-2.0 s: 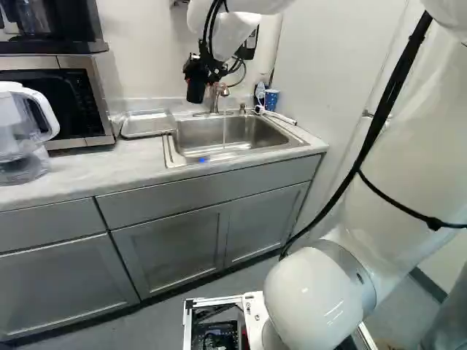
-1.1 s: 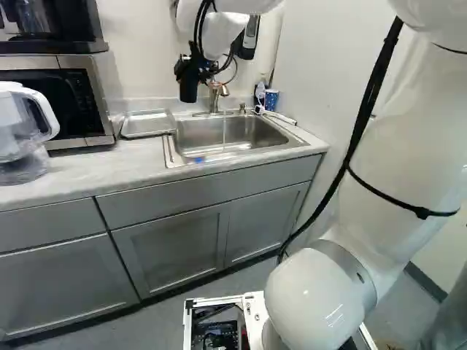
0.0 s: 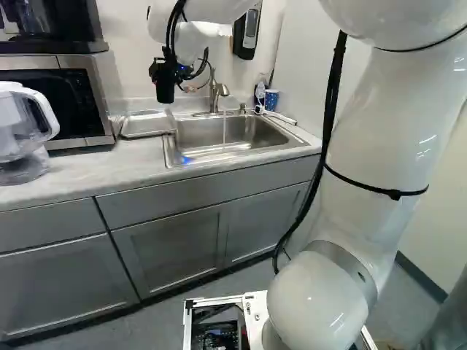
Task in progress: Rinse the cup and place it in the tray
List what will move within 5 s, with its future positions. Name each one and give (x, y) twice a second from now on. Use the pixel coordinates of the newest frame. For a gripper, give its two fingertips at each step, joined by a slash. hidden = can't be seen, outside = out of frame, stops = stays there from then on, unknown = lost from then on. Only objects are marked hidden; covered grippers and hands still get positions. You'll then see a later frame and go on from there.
dark plastic cup: (165, 85) (162, 89) (158, 93) (159, 99) (159, 105) (160, 111) stops
black robot gripper: (154, 80)/(176, 80) (152, 85)/(173, 85) (148, 90)/(169, 90) (146, 96)/(171, 95) (144, 102)/(173, 100) (142, 107)/(174, 105) (144, 101)/(177, 98) (146, 95)/(179, 91) (147, 88)/(181, 85) (159, 80)/(193, 77) (171, 72)/(204, 69)

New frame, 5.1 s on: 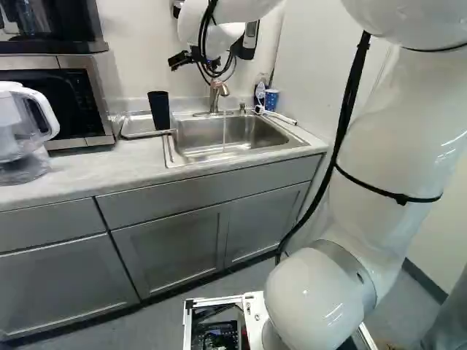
black robot gripper: (173, 70)/(207, 68) (178, 68)/(211, 66) (183, 65)/(215, 64) (186, 64)/(218, 63) (187, 63)/(218, 63) (188, 63)/(218, 63) (187, 64)/(218, 64) (186, 66)/(217, 66) (186, 67)/(217, 68) stops

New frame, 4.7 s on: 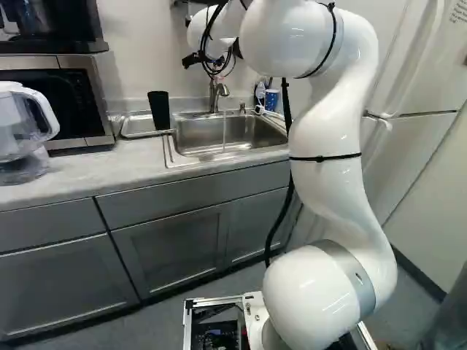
black robot gripper: (186, 69)/(217, 69) (186, 71)/(217, 71) (185, 75)/(217, 75) (184, 75)/(216, 75) (181, 77)/(214, 76) (181, 82)/(215, 80) (189, 89)/(223, 87) (197, 95)/(231, 92) (204, 98)/(238, 95) (212, 101)/(246, 99) (213, 101)/(247, 99)

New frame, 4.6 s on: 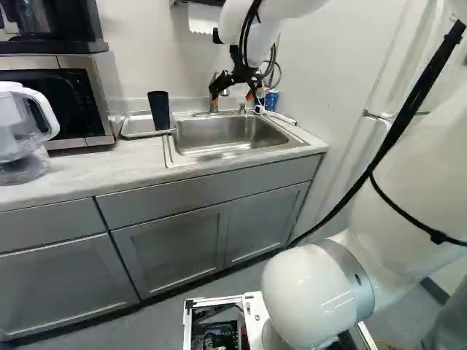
dark plastic cup: (160, 111) (162, 108) (165, 106) (170, 103) (188, 99) (198, 97) (197, 94) stops
metal faucet handle: (215, 78) (215, 78) (216, 77) (219, 77) (233, 76) (242, 76) (238, 75) (237, 75) (236, 75) (236, 75) hidden
black robot gripper: (213, 101)/(247, 99) (213, 101)/(247, 99) (213, 101)/(247, 99) (213, 102)/(247, 99) (214, 102)/(247, 99) (214, 102)/(247, 99) (214, 102)/(247, 99) (214, 102)/(247, 99) (215, 105)/(248, 102) (216, 109)/(249, 106) (218, 116)/(252, 113)

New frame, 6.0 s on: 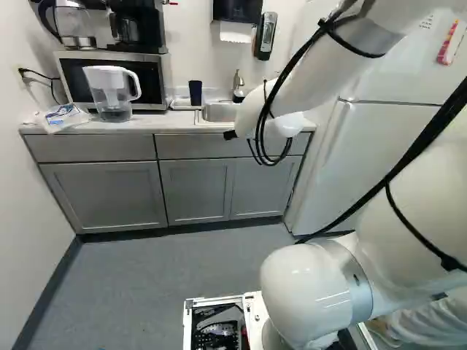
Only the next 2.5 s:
black robot gripper: (228, 139)/(261, 136) (232, 149)/(266, 147) (236, 156)/(270, 154) (238, 158)/(273, 157) stops

